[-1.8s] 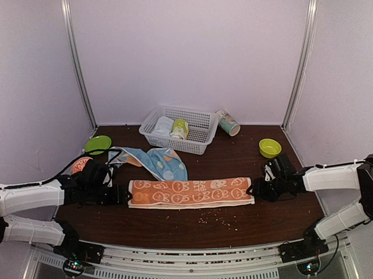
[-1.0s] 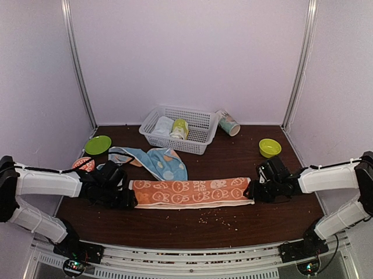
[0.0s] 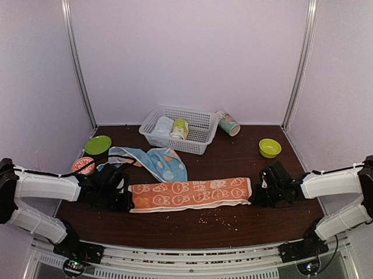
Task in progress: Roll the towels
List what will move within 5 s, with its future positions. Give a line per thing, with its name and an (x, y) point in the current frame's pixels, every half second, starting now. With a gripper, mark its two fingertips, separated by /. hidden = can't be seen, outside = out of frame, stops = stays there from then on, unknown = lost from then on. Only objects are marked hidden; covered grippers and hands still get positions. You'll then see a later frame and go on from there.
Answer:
orange rabbit-print towel: (191, 195) (195, 186) (196, 206) (196, 206) (196, 206) (198, 205) (198, 205) (199, 205) (204, 204) (212, 200) (203, 200)
robot's left gripper: (133, 206)/(134, 206) (134, 182)/(134, 182) (131, 215)/(134, 215) (121, 196)/(135, 197) (144, 195)/(144, 195) (143, 198)/(143, 198) (138, 198)/(141, 198) (136, 194)/(143, 194) (134, 191)/(141, 191) stops
robot's right gripper: (249, 200)/(250, 200) (259, 179)/(259, 179) (260, 212)/(264, 213) (256, 188)/(268, 191) (246, 190)/(253, 192) (246, 189)/(258, 194) (260, 205)/(272, 209) (258, 207)/(262, 209) (268, 195)/(269, 195) (271, 175)/(271, 175) (226, 181)/(226, 181)

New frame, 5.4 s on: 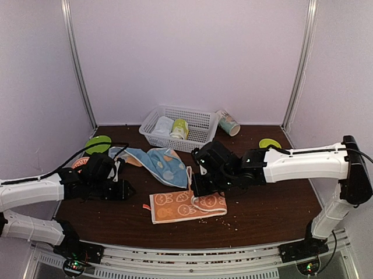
orange rabbit-print towel: (192, 202) (190, 204) (187, 205) (183, 206) (182, 206) (181, 206) (180, 206) (179, 206) (179, 206) (179, 206) (187, 204)
robot's left gripper: (129, 192)/(135, 192) (127, 196)/(133, 195) (126, 197)/(133, 196) (125, 200)/(132, 199) (129, 203)/(135, 202) (144, 210)/(145, 210) (146, 210)/(147, 210) (141, 210)/(145, 210) (129, 204)/(137, 203) (134, 197)/(142, 197) (134, 198)/(142, 198)
robot's right gripper: (192, 187)/(192, 187) (179, 195)/(179, 195) (172, 196)/(173, 196) (164, 201)/(164, 201) (162, 204)/(162, 204) (161, 204)/(162, 204) (157, 200)/(157, 200) (154, 209)/(164, 205) (184, 191)/(198, 187) (201, 194)/(213, 190) (214, 194)/(224, 192)

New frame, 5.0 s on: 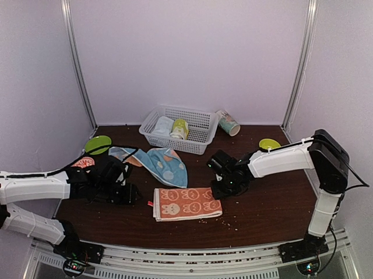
orange rabbit-print towel: (187, 204) (188, 204) (189, 204) (190, 204) (191, 204) (192, 204) (193, 203) (194, 204) (193, 204) (196, 205) (206, 202)
robot's left gripper: (134, 198)/(142, 198) (142, 189)/(150, 189) (146, 191)/(155, 192) (159, 182)/(167, 183) (162, 189)/(170, 190) (162, 189)/(170, 190) (169, 196)/(170, 196) (169, 199)/(169, 199) (166, 202)/(167, 202) (168, 204)/(168, 204) (168, 200)/(173, 201)
robot's right gripper: (214, 194)/(224, 192) (207, 194)/(211, 193) (222, 213)/(223, 213) (212, 179)/(215, 179) (218, 190)/(219, 190) (217, 185)/(222, 186) (219, 210)/(222, 210) (222, 206)/(232, 206) (226, 207)/(235, 210) (225, 208)/(226, 208) (236, 192)/(236, 192)

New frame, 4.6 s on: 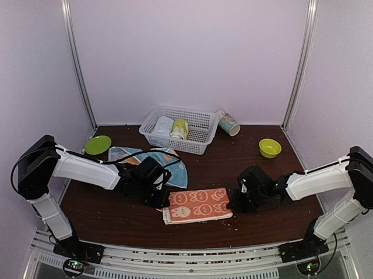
orange rabbit-print towel: (196, 205) (209, 202) (208, 202) (205, 202) (203, 204) stops
robot's left gripper: (169, 205)/(169, 205) (171, 196)/(176, 197) (180, 201)/(183, 201) (183, 204)/(183, 204) (183, 204)/(183, 205) (183, 202)/(183, 202) (206, 178)/(206, 178) (213, 185)/(213, 185) (216, 191)/(216, 191) (213, 192)/(213, 192) (211, 193)/(211, 193)
robot's right gripper: (228, 206)/(228, 206) (237, 193)/(237, 193) (233, 198)/(233, 198) (224, 199)/(225, 199) (214, 205)/(215, 205) (208, 210)/(216, 209) (208, 209)/(215, 209) (208, 209)/(216, 208) (208, 209)/(216, 208) (212, 207)/(221, 206) (215, 218)/(217, 218)

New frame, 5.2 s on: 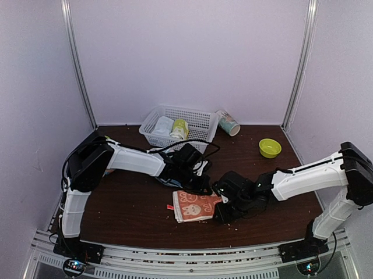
orange rabbit-print towel: (200, 204) (200, 204) (200, 204) (203, 203) (208, 201) (209, 200) (207, 201) (206, 201) (204, 201) stops
robot's left gripper: (211, 194)/(211, 194) (211, 194)/(211, 194) (210, 195)/(210, 195) (205, 196)/(206, 197) (195, 195)/(199, 195) (195, 199)/(195, 199) (196, 199)/(196, 199) (196, 199)/(196, 199) (193, 200)/(194, 200) (200, 186)/(200, 186) (207, 188)/(207, 188)
robot's right gripper: (214, 218)/(220, 216) (223, 199)/(233, 201) (218, 201)/(223, 204) (221, 201)/(222, 202) (230, 197)/(231, 197) (225, 196)/(226, 195) (219, 197)/(221, 196) (209, 198)/(213, 197) (202, 205)/(209, 204) stops

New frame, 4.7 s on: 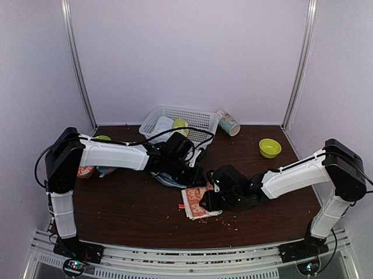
robot's left gripper: (205, 185)/(205, 185) (206, 189)/(207, 189) (206, 190)/(206, 190) (206, 190)/(206, 190) (206, 191)/(206, 191) (206, 191)/(206, 191) (204, 191)/(204, 191) (188, 194)/(193, 194) (187, 201)/(187, 201) stops
robot's right gripper: (200, 205)/(207, 205) (199, 205)/(208, 204) (211, 201)/(216, 200) (212, 220)/(215, 218) (212, 192)/(224, 191) (214, 199)/(222, 204) (215, 203)/(215, 203) (216, 199)/(217, 199) (214, 200)/(215, 200) (208, 199)/(211, 199) (202, 202)/(208, 201)

